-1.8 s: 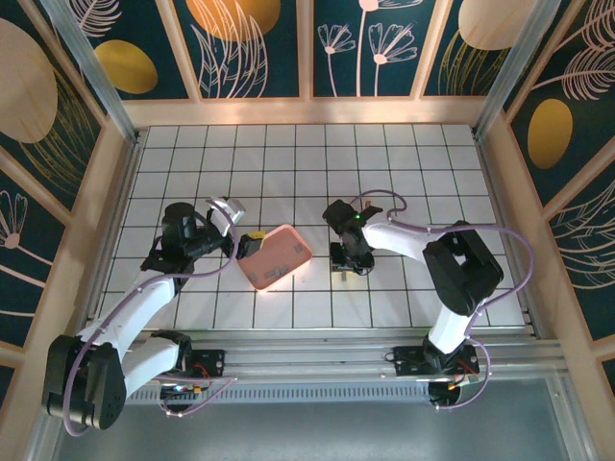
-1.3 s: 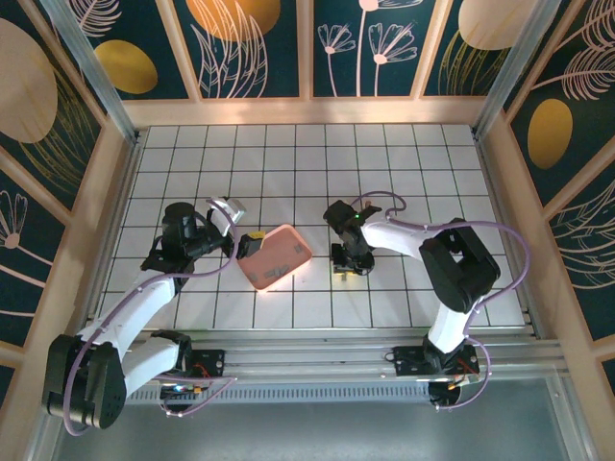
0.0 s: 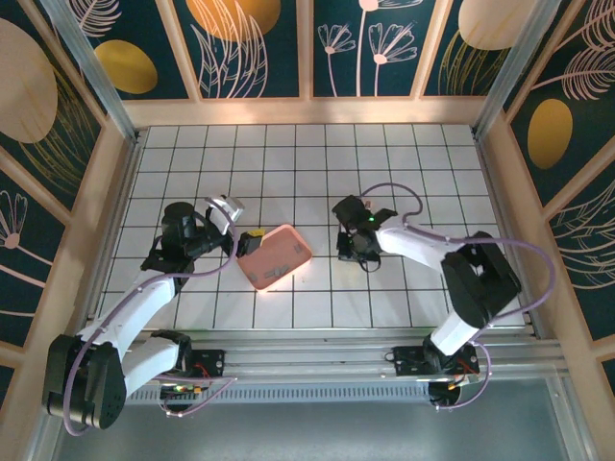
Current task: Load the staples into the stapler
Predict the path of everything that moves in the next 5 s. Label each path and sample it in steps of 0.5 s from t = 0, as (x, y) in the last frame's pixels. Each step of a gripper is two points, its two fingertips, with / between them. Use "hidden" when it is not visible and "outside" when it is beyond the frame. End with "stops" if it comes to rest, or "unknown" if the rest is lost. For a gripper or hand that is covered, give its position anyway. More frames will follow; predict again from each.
robot's left gripper: (242, 207)/(262, 229) (240, 187)/(263, 208) (237, 186)/(262, 205) (237, 186)/(262, 205) (237, 186)/(262, 205) (237, 186)/(262, 205) (237, 186)/(262, 205) (237, 186)/(262, 205) (237, 186)/(262, 205) (226, 185)/(254, 197) (206, 210)/(237, 207)
robot's right gripper: (347, 256)/(352, 257) (352, 220)/(357, 221) (346, 223)/(351, 224) (343, 222)/(347, 222) (343, 224)/(347, 224) (342, 225)/(347, 225) (342, 226)/(347, 227) (339, 226)/(347, 226) (336, 214)/(345, 215) (309, 212)/(318, 211) (281, 233)/(291, 233)

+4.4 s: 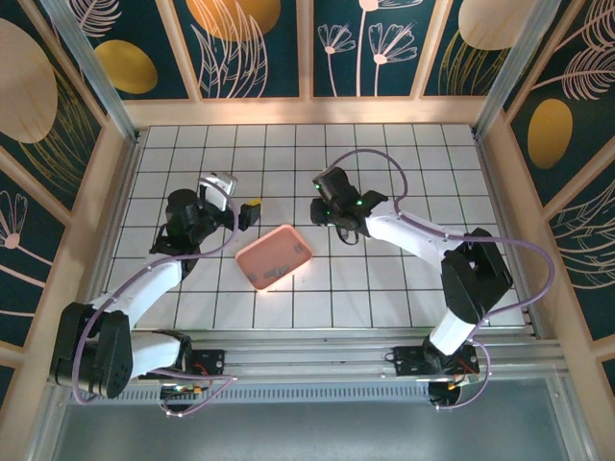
robot's left gripper: (231, 183)/(258, 199) (209, 200)/(240, 201) (197, 222)/(226, 213) (193, 236)/(222, 223) (192, 236)/(221, 223) stops
robot's right gripper: (317, 212)/(327, 212) (291, 224)/(301, 224) (275, 255)/(285, 255) (272, 265)/(282, 265) (272, 267)/(281, 266) (272, 268)/(281, 268) (276, 268)/(282, 267) (275, 263)/(285, 262) (272, 263)/(284, 263) (274, 270)/(286, 270) (277, 270)/(286, 270)

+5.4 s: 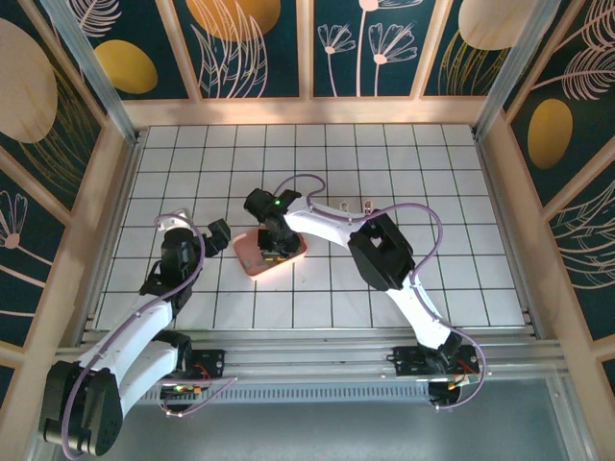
silver staple strip: (279, 259) (278, 258) (277, 257) (277, 256) (280, 261) (284, 262) (291, 260) stops
silver staple strip: (271, 263) (270, 262) (270, 261) (269, 259) (273, 264) (278, 267) (287, 266) stops
silver staple strip: (262, 263) (262, 262) (261, 261) (260, 259) (265, 265) (271, 270) (281, 272) stops
robot's left gripper: (189, 234)/(219, 222) (191, 235)/(221, 224) (213, 216)/(242, 209) (234, 212)/(259, 209) (244, 227)/(263, 225) (245, 249)/(262, 246) (254, 260)/(270, 258) (245, 255)/(266, 251) (231, 250)/(252, 241) (227, 256)/(247, 246) (220, 257)/(239, 245)
robot's right gripper: (272, 259)/(278, 259) (272, 249)/(278, 249) (283, 245)/(296, 247) (291, 256)/(304, 264) (293, 248)/(305, 256) (293, 248)/(306, 256) (295, 239)/(307, 245) (298, 227)/(312, 230) (275, 239)/(289, 238) (282, 247)/(295, 245) (288, 252)/(300, 249)

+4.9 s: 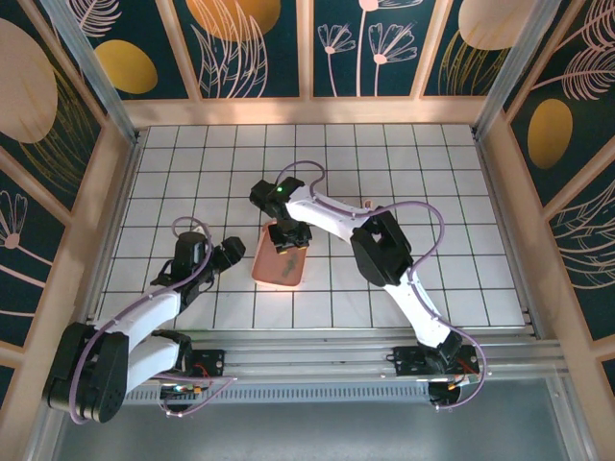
robot's left gripper: (221, 256)/(239, 244) (219, 256)/(237, 244) (218, 256)/(236, 245) (232, 261)/(246, 252) (240, 265)/(251, 259) stops
robot's right gripper: (287, 251)/(299, 248) (288, 257)/(299, 254) (282, 254)/(291, 253) (282, 252)/(294, 250) (283, 254)/(294, 252) (284, 256)/(296, 253) (287, 260)/(299, 256) (287, 266)/(298, 263) (287, 262)/(292, 261) (280, 252)/(291, 250) (284, 257)/(296, 254)

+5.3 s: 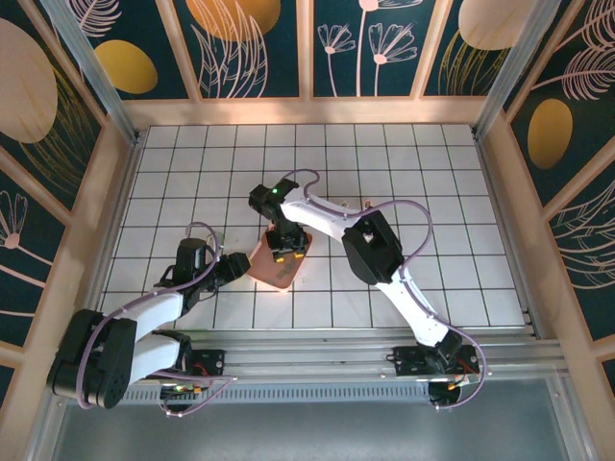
robot's left gripper: (240, 265)/(249, 261) (240, 264)/(249, 260) (241, 262)/(249, 258) (241, 262)/(249, 258) (241, 262)/(249, 258) (240, 260)/(250, 256) (233, 234)/(249, 232) (243, 209)/(257, 228) (261, 203)/(266, 227) (279, 211)/(280, 236) (284, 213)/(283, 237)
robot's right gripper: (284, 261)/(296, 259) (283, 259)/(290, 258) (272, 244)/(281, 243) (277, 250)/(289, 249) (279, 254)/(291, 252) (286, 254)/(291, 253) (278, 239)/(283, 238) (292, 222)/(297, 222) (298, 221)/(300, 220) (292, 225)/(293, 223) (289, 227)/(290, 225)

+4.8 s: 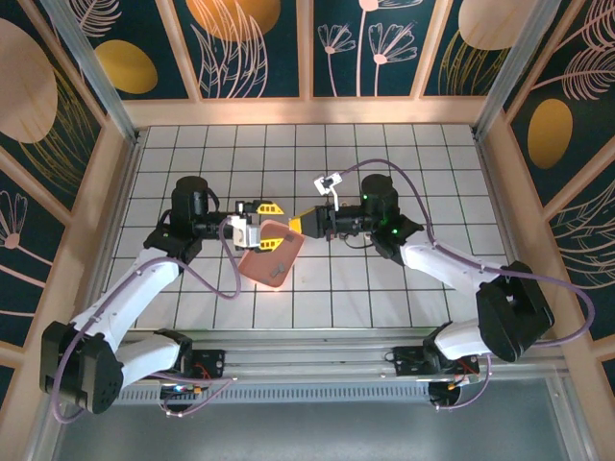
robot's left gripper: (283, 214)/(283, 238) (287, 214)/(286, 237) (288, 217)/(287, 235) (288, 218)/(288, 232) (289, 217)/(289, 229) (305, 218)/(305, 230) (336, 236)/(337, 246) (351, 251)/(353, 261) (352, 266)/(355, 275) (350, 265)/(354, 279) (352, 244)/(360, 266)
robot's right gripper: (290, 225)/(291, 223) (288, 227)/(288, 226) (286, 227)/(287, 226) (286, 226)/(286, 225) (300, 218)/(303, 216) (355, 195)/(361, 198) (394, 209)/(401, 217) (418, 221)/(425, 230) (421, 226)/(427, 234) (420, 227)/(427, 235) (397, 227)/(406, 234)

